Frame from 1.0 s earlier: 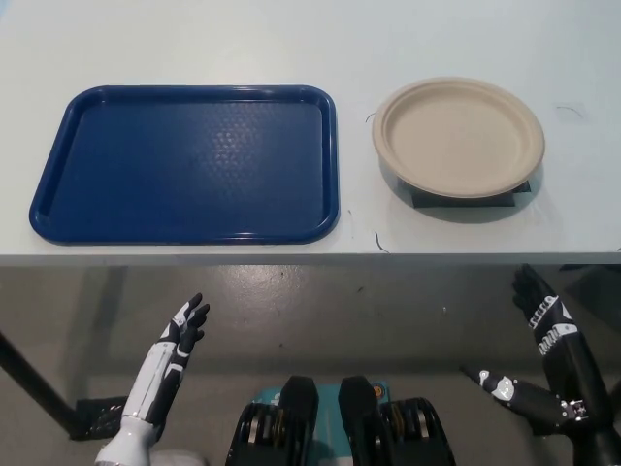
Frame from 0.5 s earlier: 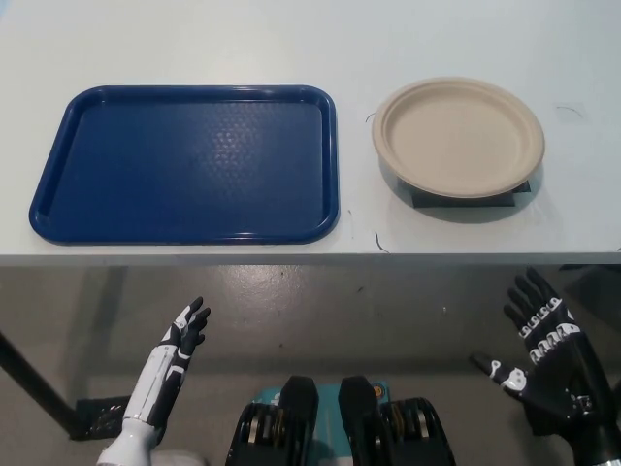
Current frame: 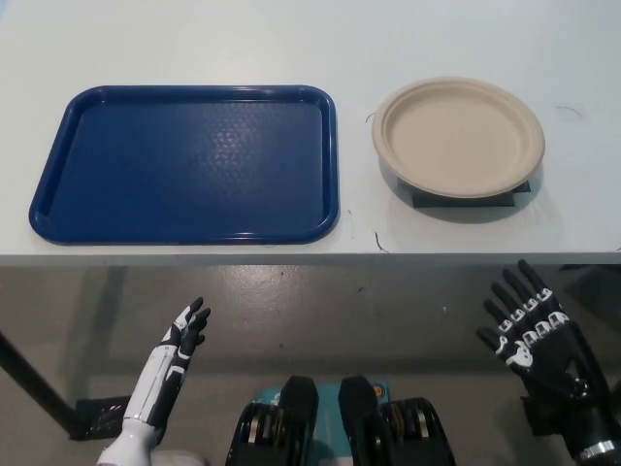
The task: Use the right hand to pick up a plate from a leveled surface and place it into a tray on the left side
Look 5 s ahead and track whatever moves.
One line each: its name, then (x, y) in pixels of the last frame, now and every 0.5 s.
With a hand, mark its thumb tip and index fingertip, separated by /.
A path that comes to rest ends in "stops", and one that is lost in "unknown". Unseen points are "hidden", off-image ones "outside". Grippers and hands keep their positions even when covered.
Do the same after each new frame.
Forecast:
beige paper plate: (459, 138) (459, 138) (459, 138) (459, 138) (459, 138) (459, 138) (459, 138) (459, 138) (458, 136) (454, 126) (451, 125)
left hand: (203, 337)/(209, 310) (203, 337)/(209, 310) (205, 335)/(211, 308) (207, 328)/(214, 303) (207, 322)/(214, 297) (208, 318)/(215, 293) (211, 312)/(218, 286) (212, 311)/(219, 285) (213, 311)/(221, 286) (212, 310)/(220, 286) (211, 307)/(220, 282)
right hand: (479, 332)/(521, 262) (499, 304)/(508, 243) (523, 284)/(500, 231) (515, 266)/(491, 227) (505, 251)/(489, 220) (493, 239)/(485, 216) (481, 226)/(477, 212) (473, 217)/(471, 207) (472, 184)/(467, 193) (467, 164)/(466, 182) (488, 166)/(476, 179)

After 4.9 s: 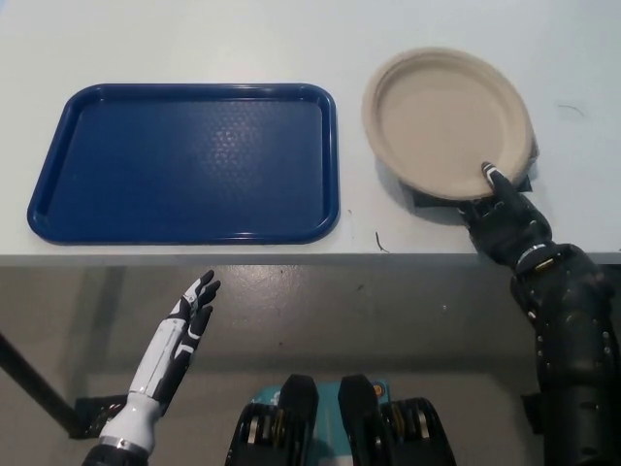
beige paper plate: (448, 124) (461, 127) (439, 85) (351, 90) (274, 92) (216, 99) (187, 127) (185, 141) stops
left hand: (211, 307)/(219, 282) (213, 306)/(222, 282) (213, 304)/(221, 280) (213, 308)/(221, 283) (215, 310)/(223, 284) (221, 310)/(230, 285) (225, 313)/(234, 288) (226, 317)/(235, 291) (228, 320)/(236, 295) (233, 324)/(242, 300) (237, 330)/(246, 305)
right hand: (486, 165)/(475, 178) (497, 171)/(483, 183) (489, 130)/(476, 146) (399, 137)/(393, 143) (301, 124)/(311, 122) (224, 133)/(244, 120) (214, 141)/(243, 120) (291, 154)/(318, 120) (377, 253)/(405, 202) (416, 374)/(447, 293) (448, 409)/(489, 326)

